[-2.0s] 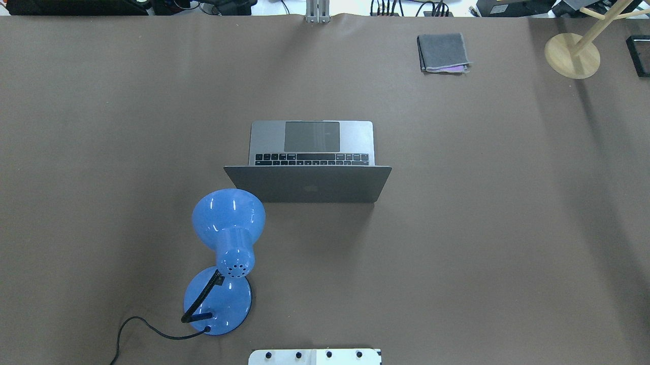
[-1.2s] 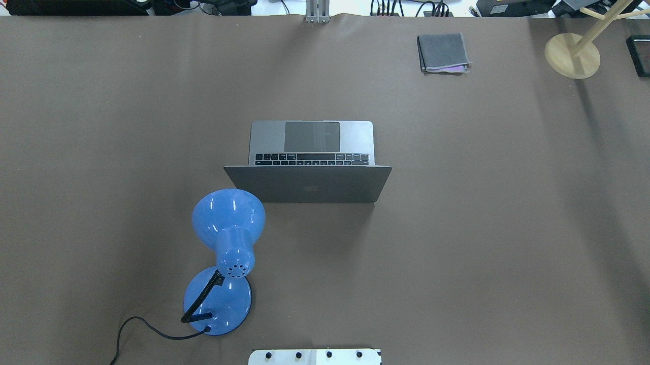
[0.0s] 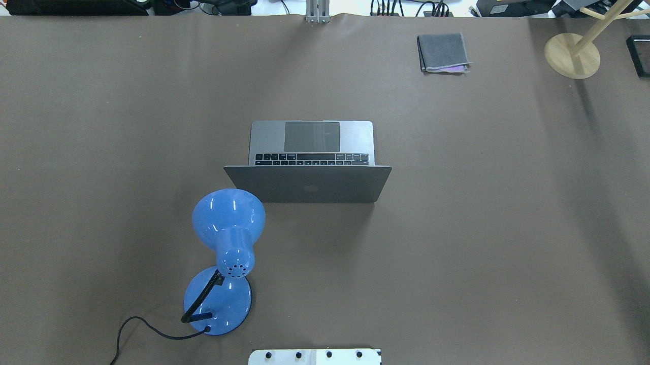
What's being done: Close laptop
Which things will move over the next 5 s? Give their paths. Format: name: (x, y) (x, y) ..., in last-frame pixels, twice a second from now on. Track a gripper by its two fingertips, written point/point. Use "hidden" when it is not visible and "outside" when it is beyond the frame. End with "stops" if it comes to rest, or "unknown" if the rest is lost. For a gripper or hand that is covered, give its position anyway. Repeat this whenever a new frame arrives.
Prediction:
robot's left gripper: outside outside outside outside (35, 105)/(67, 112) (76, 140)/(110, 140) (106, 160)/(130, 161) (163, 174)/(163, 174) (190, 174)/(190, 174) (204, 186)/(204, 186) (227, 198)/(227, 198)
robot's right gripper: outside outside outside (599, 149)/(631, 142) (536, 172)/(574, 176) (491, 192)/(534, 198) (462, 209)/(494, 215) (440, 229)/(441, 229) (404, 243)/(404, 243) (394, 237)/(394, 237) (394, 212)/(394, 212)

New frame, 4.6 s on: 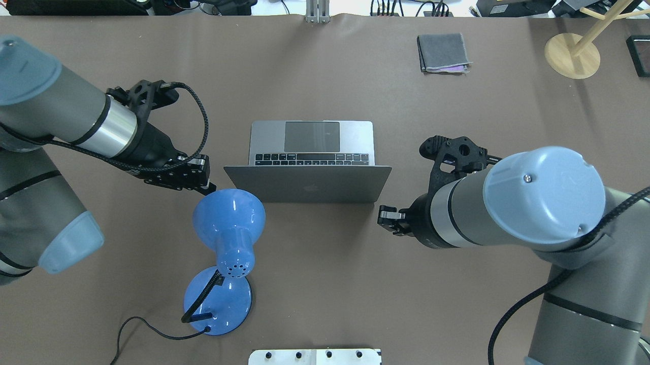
robot's left gripper: (212, 191)/(212, 191) (230, 198)/(230, 198) (236, 195)/(236, 195) (241, 191)/(241, 191) (242, 189)/(242, 189) (242, 186)/(242, 186) (246, 173)/(246, 173) (244, 154)/(244, 154) (250, 142)/(250, 142) (256, 132)/(256, 132) (260, 122)/(260, 122)
robot's right gripper: (396, 230)/(396, 230) (389, 206)/(389, 206) (382, 197)/(382, 197) (378, 192)/(378, 192) (377, 189)/(377, 189) (376, 178)/(376, 178) (373, 168)/(373, 168) (374, 150)/(374, 150) (369, 137)/(369, 137) (364, 127)/(364, 127) (362, 123)/(362, 123)

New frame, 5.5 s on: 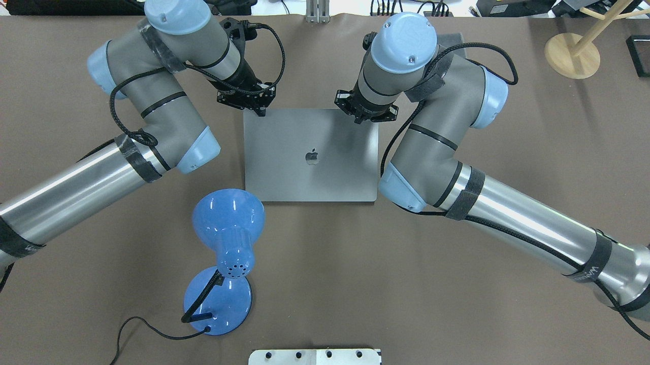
robot's left gripper: (262, 113)/(262, 113) (259, 109)/(259, 109) (255, 108)/(255, 108) (259, 121)/(259, 121) (262, 119)/(262, 119) (251, 103)/(251, 103) (171, 84)/(203, 90) (40, 78)/(79, 93) outside outside outside
robot's right gripper: (357, 120)/(357, 120) (350, 116)/(350, 116) (348, 115)/(348, 115) (349, 119)/(349, 119) (349, 114)/(349, 114) (378, 88)/(378, 88) (453, 78)/(475, 78) (572, 92)/(610, 86) outside outside outside

